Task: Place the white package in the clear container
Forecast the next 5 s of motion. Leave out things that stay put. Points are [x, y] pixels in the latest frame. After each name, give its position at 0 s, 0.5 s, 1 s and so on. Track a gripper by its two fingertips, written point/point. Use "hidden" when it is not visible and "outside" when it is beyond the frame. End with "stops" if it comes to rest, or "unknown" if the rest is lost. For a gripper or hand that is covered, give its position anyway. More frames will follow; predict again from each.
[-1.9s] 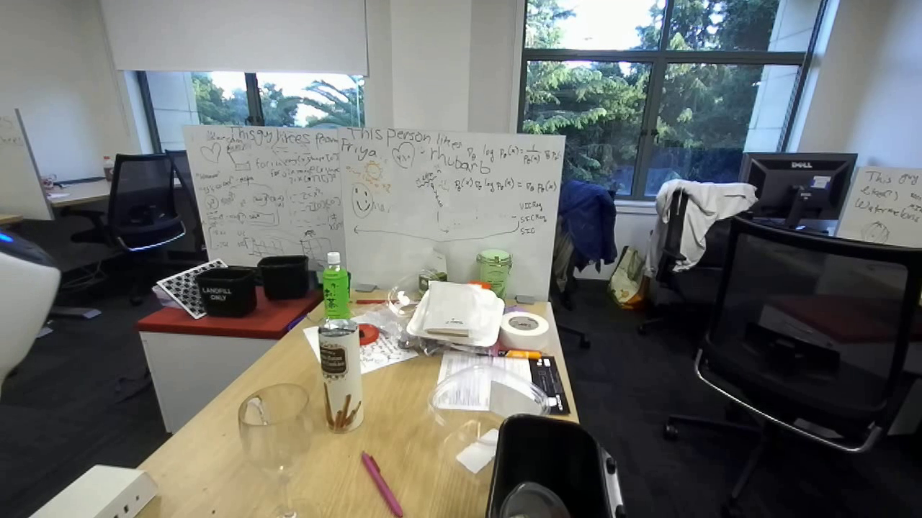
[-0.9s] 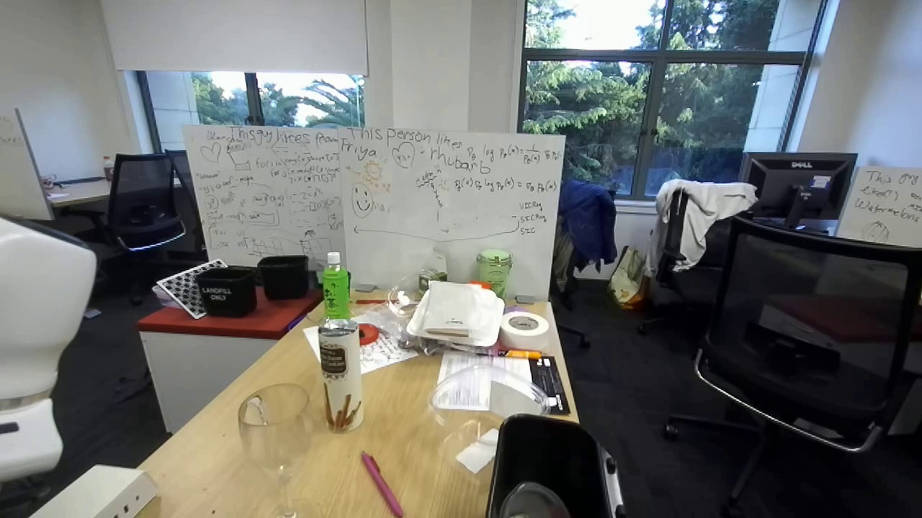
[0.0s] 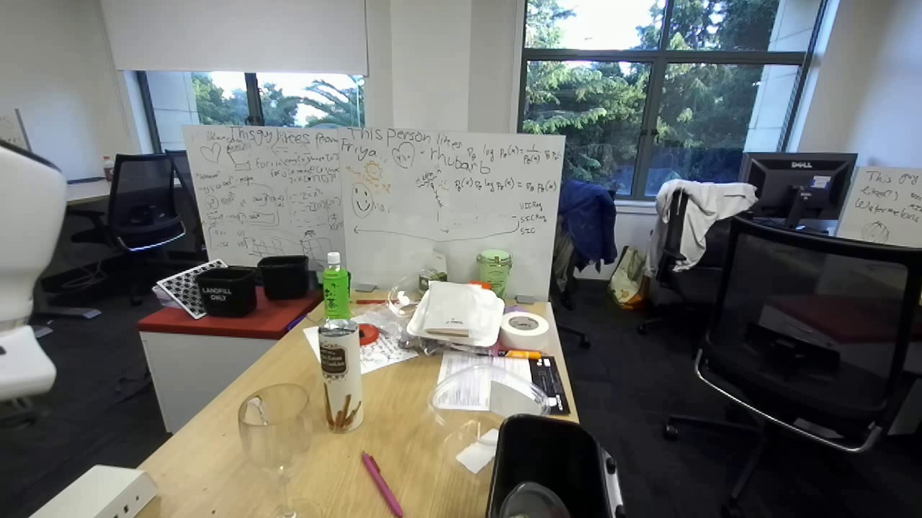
white almond package: hidden [6, 446] [20, 408] [34, 367] [121, 303] [225, 233] [327, 223] [344, 227] [349, 229] [408, 218] [441, 222]
black robot gripper: outside outside outside [14, 311]/[20, 304] [109, 262]/[115, 255] [227, 200]/[233, 194] [329, 192]/[335, 186] [346, 196]/[352, 190] [351, 197]/[357, 191] [409, 186]/[415, 182] [439, 191]/[445, 188]

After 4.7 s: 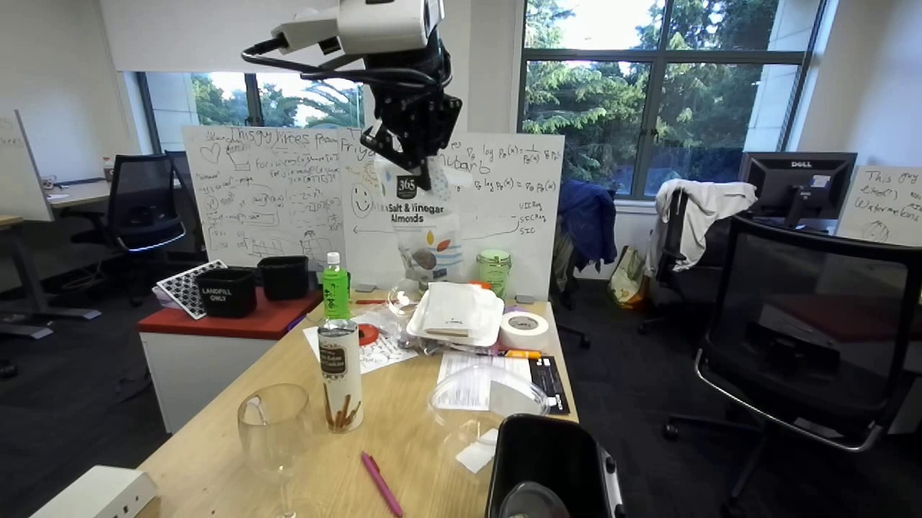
white almond package: [422, 220] [448, 223] [454, 222] [460, 243] [466, 264] [472, 293] [477, 338] [478, 354] [483, 371] [493, 416] [494, 419]
black robot gripper: [424, 190]/[429, 186] [445, 191]/[451, 188] [449, 190]/[455, 187] [456, 213]/[462, 210] [464, 235]/[469, 232] [470, 266]/[476, 263] [471, 310]/[477, 307] [470, 327]/[476, 324] [473, 337]/[481, 334] [462, 321]/[492, 314] [461, 319]/[493, 312]

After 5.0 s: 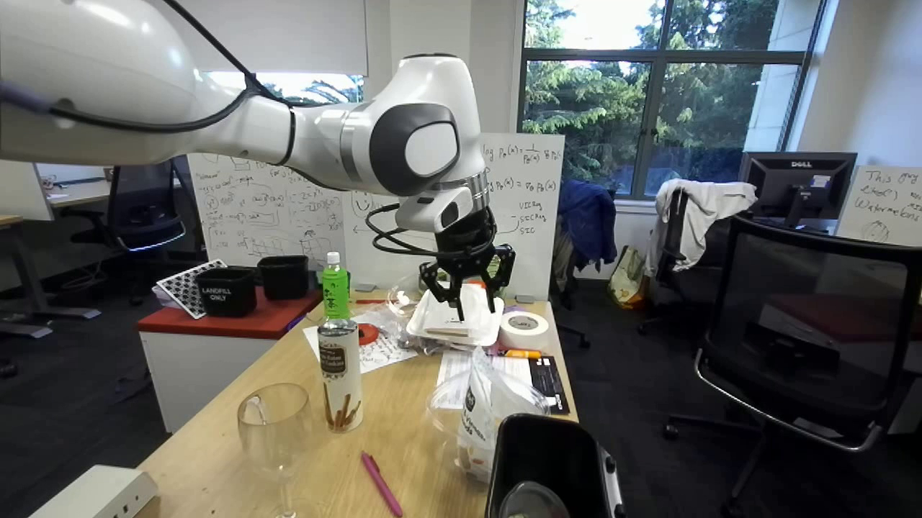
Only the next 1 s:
black robot gripper: [461, 319]/[493, 312] [461, 319]/[493, 312] [456, 296]/[502, 276]

